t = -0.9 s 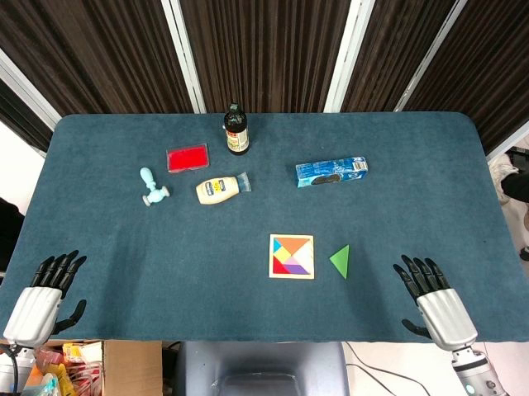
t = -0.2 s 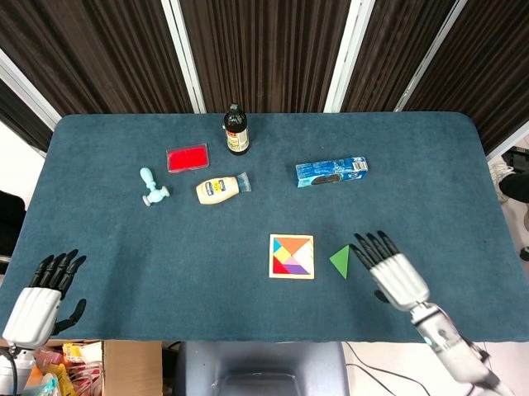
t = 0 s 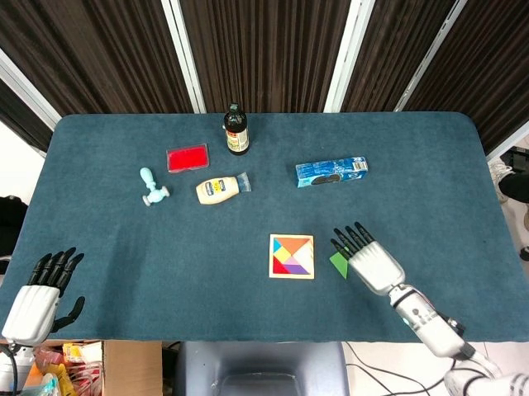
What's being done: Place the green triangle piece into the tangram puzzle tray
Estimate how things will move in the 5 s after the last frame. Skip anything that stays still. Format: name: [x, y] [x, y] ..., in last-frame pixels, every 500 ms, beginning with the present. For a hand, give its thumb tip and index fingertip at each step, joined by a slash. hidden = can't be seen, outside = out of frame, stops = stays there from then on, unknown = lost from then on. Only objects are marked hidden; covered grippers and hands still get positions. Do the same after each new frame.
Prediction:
green triangle piece: [341, 261] [341, 261] [340, 261] [338, 257] [332, 249] hidden hidden hidden hidden hidden hidden
right robot hand: [354, 273]/[331, 239] [341, 266]/[329, 244] [338, 263]/[326, 244] [337, 261]/[326, 243] [328, 253]/[317, 234] [309, 253]/[299, 234] [302, 254]/[292, 236] [300, 256]/[289, 239] [299, 259]/[288, 242] [300, 262]/[288, 247] [300, 263]/[288, 247]

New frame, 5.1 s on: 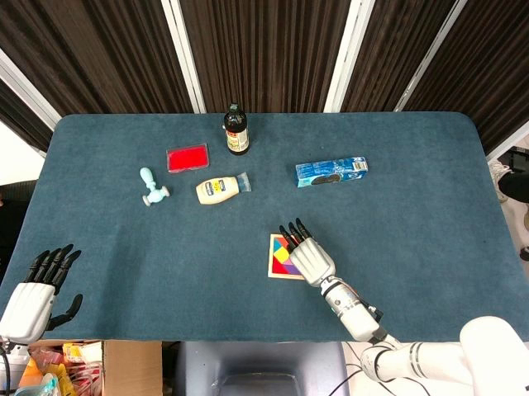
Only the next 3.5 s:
right robot hand: [300, 263]/[288, 247] [303, 266]/[287, 246] [307, 288]/[291, 274] [311, 288]/[296, 275] [315, 287]/[300, 273] [321, 273]/[306, 256] [316, 261]/[303, 244] [315, 262]/[302, 245]

